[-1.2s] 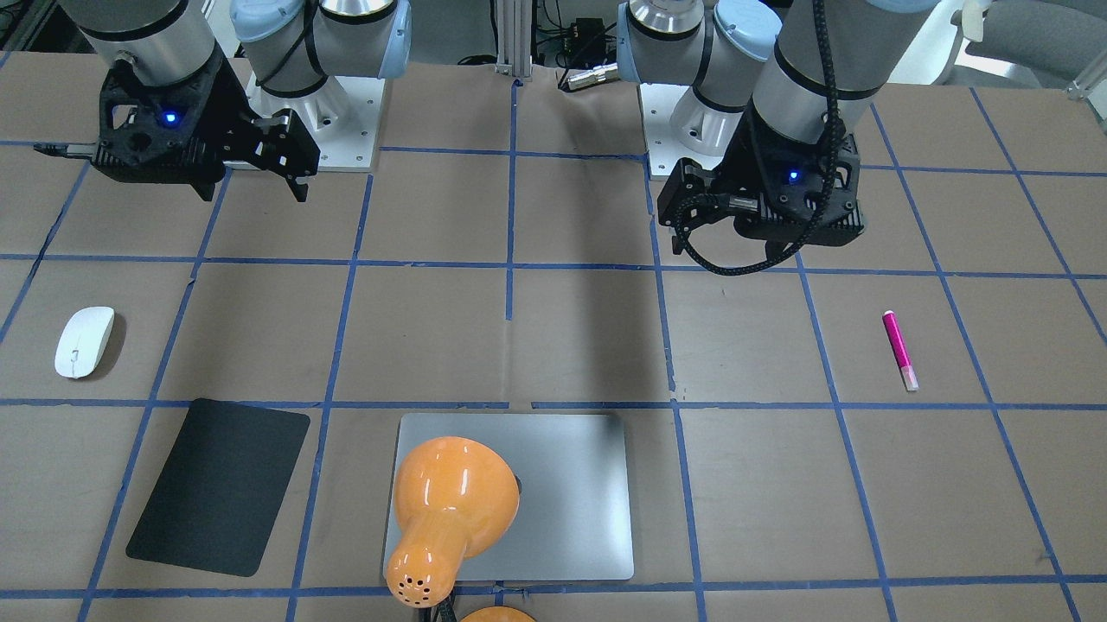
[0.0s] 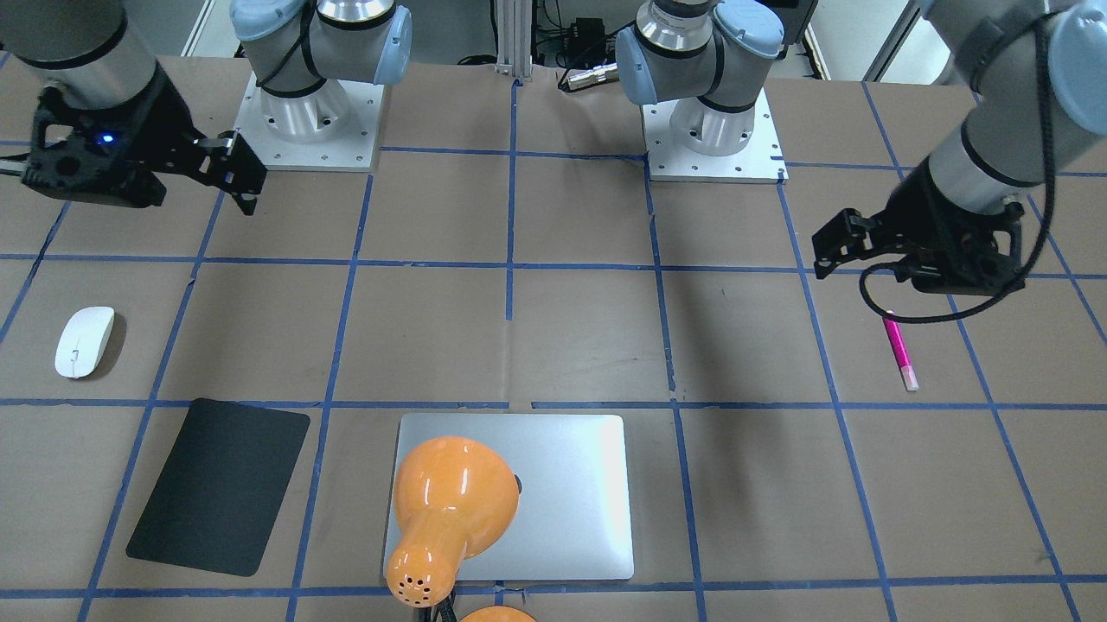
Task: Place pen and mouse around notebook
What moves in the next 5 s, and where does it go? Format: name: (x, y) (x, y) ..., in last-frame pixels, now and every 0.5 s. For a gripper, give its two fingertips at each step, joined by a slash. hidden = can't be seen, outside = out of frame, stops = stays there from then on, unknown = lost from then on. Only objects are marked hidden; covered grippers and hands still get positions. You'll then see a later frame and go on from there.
pink pen: (899, 349) (899, 349) (899, 349) (899, 349) (896, 349) (884, 334) (867, 309) (762, 285) (672, 294) (586, 310) (509, 323)
robot's left gripper: (893, 276)/(820, 273) (956, 316)/(897, 321) (941, 359)/(888, 362) (921, 366)/(880, 367) (903, 369)/(894, 369) (906, 361)/(896, 361) (881, 333)/(871, 334) (784, 303)/(775, 308) (659, 300)/(652, 308) (567, 323)/(564, 333) (530, 321)/(529, 331)
robot's right gripper: (249, 208)/(166, 200) (108, 253)/(30, 237) (53, 308)/outside (72, 318)/(5, 316) (83, 341)/(16, 341) (98, 353)/(34, 353) (111, 352)/(50, 353) (124, 344)/(64, 345) (116, 347)/(55, 347) (108, 349)/(64, 349) (103, 349)/(62, 349)

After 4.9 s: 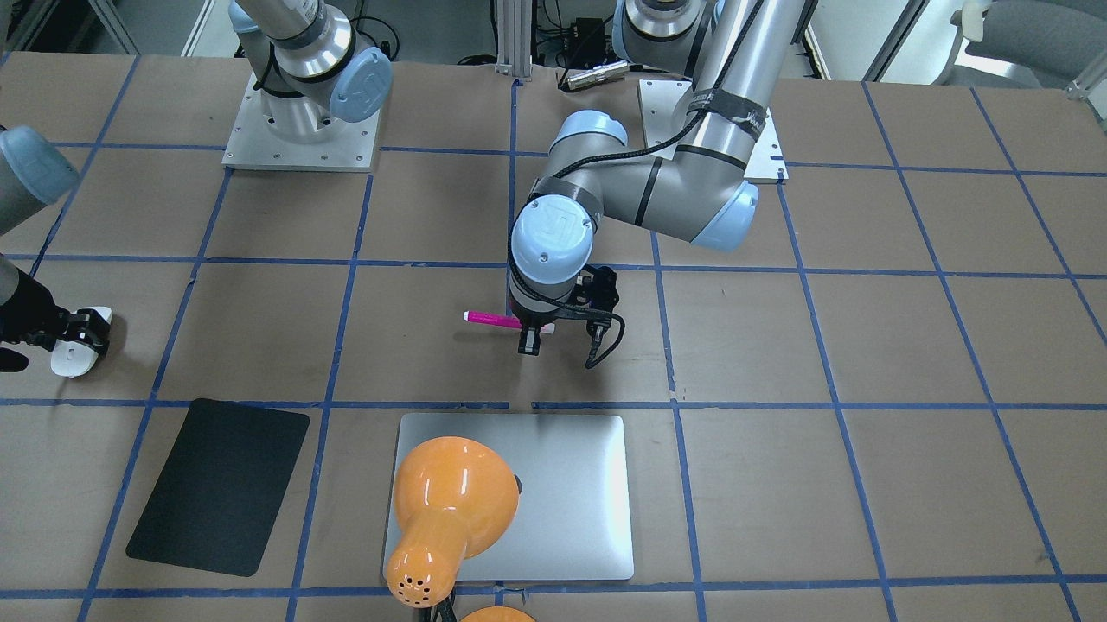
white computer mouse: (81, 340) (96, 378) (111, 416) (126, 454) (177, 488) (201, 501) (207, 502) stops
robot's left gripper: (531, 321)/(530, 331) (533, 322)/(531, 345) (593, 294)/(564, 344) (681, 269)/(623, 295) (722, 254)/(647, 252) (739, 250)/(656, 245) (738, 260)/(654, 255) (744, 257)/(659, 252) stops
robot's right gripper: (104, 349)/(63, 349) (89, 354)/(47, 353) (103, 391)/(56, 388) (147, 457)/(100, 453) (204, 509)/(157, 504) (227, 508)/(181, 503) (233, 502)/(161, 494) (216, 396)/(135, 387) (253, 258)/(168, 250) (287, 224)/(203, 215) (283, 218)/(198, 208)

